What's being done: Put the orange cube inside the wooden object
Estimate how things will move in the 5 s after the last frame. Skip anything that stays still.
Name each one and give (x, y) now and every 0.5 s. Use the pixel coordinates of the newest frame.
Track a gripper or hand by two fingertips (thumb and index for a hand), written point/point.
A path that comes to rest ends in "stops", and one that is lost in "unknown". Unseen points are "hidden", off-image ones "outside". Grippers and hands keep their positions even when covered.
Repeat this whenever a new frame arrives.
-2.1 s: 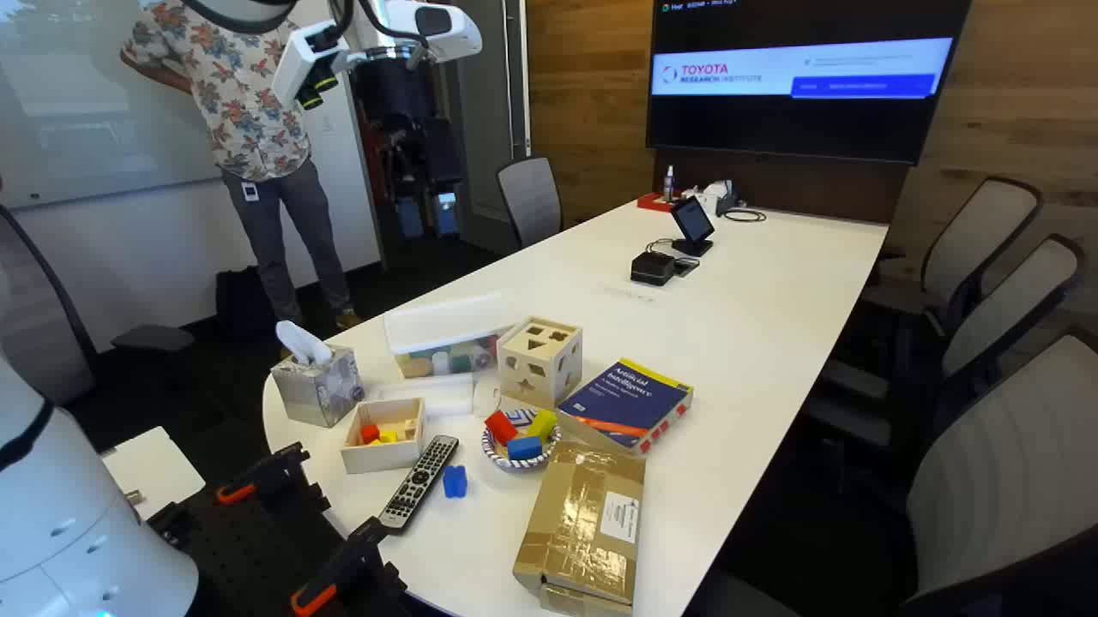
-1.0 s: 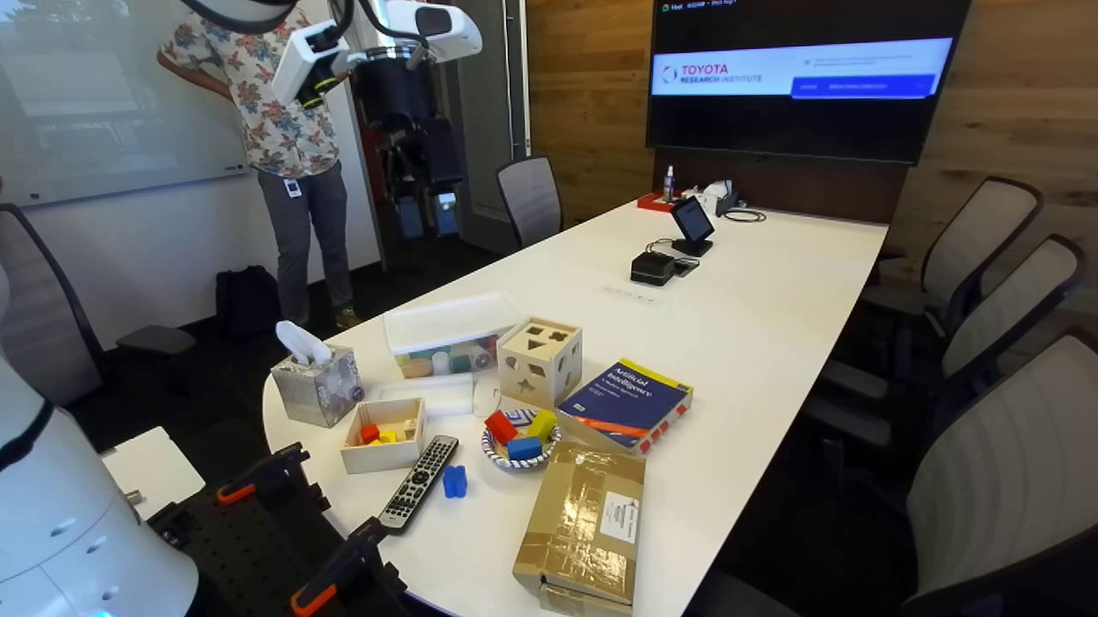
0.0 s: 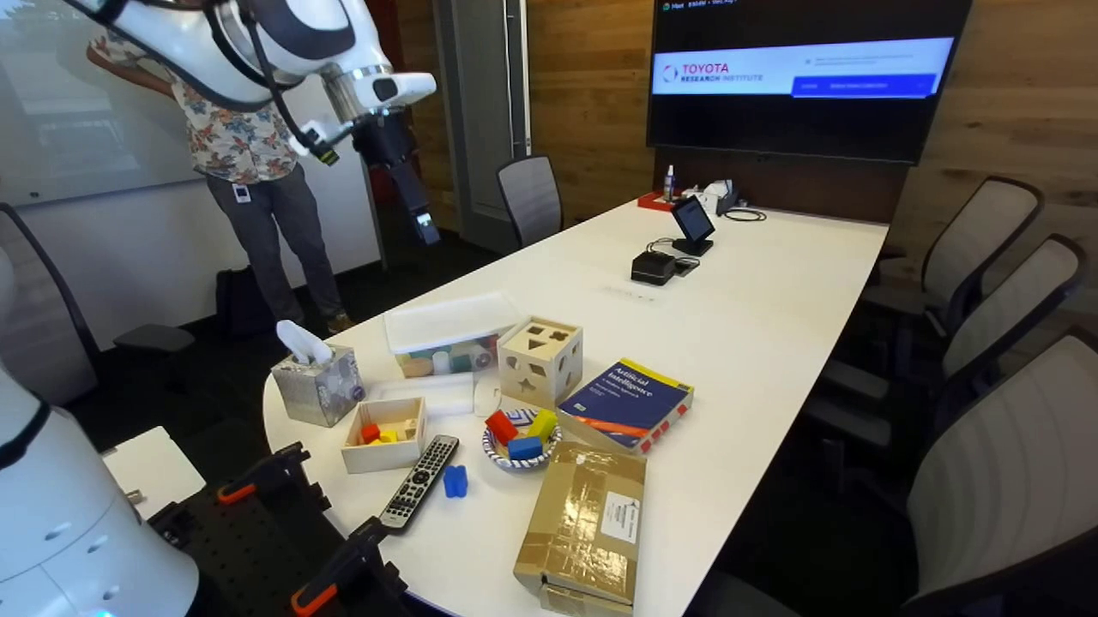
gripper: (435, 241)/(428, 236) (459, 291)/(462, 276) (469, 340)/(475, 320) (485, 401)/(489, 380) (491, 417)/(499, 396) (490, 414)/(502, 393) (487, 416)/(503, 395) (482, 425)/(501, 403) (487, 430)/(507, 409) (487, 430)/(506, 409) (494, 427)/(501, 419)

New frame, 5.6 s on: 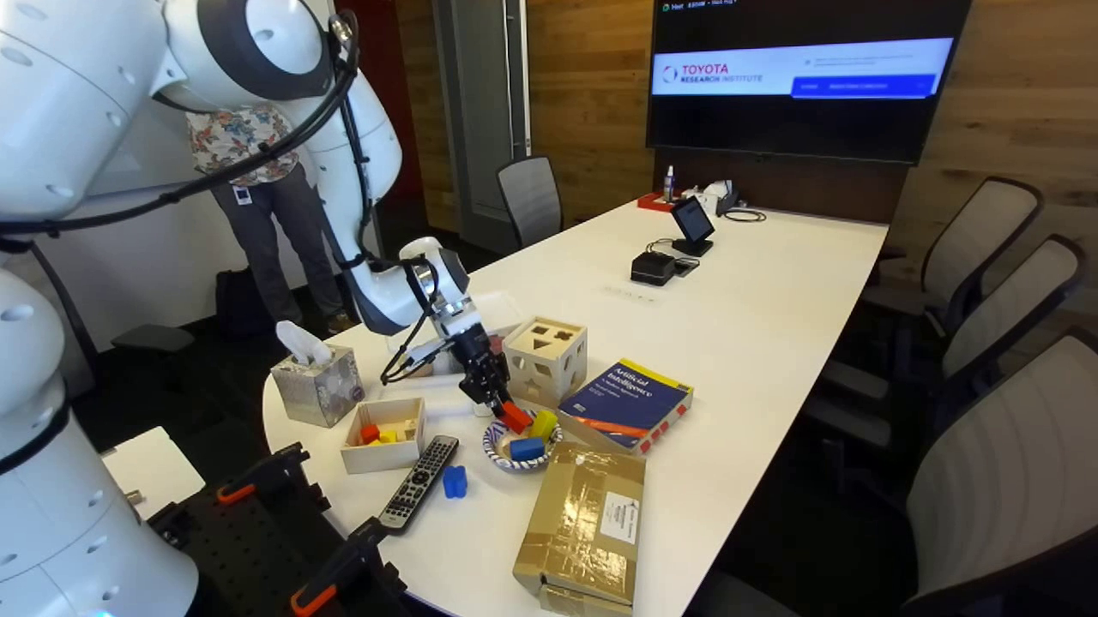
orange block: (515, 416) (523, 339) (515, 287) (504, 284) (524, 288) (532, 299) (535, 310) (537, 318) stops
bystander's hand: outside (54, 237)/(48, 246) (78, 235)/(71, 245) (102, 259)/(95, 268) (75, 264)/(69, 273) (72, 265)/(65, 274) (83, 265)/(76, 274) stops
gripper: (501, 414)/(508, 406) (513, 336)/(518, 328) (506, 278)/(507, 269) (497, 282)/(499, 272) (520, 285)/(524, 275) (530, 300)/(534, 290) (529, 308)/(534, 299) (531, 314)/(536, 305) (534, 317)/(540, 308) stops

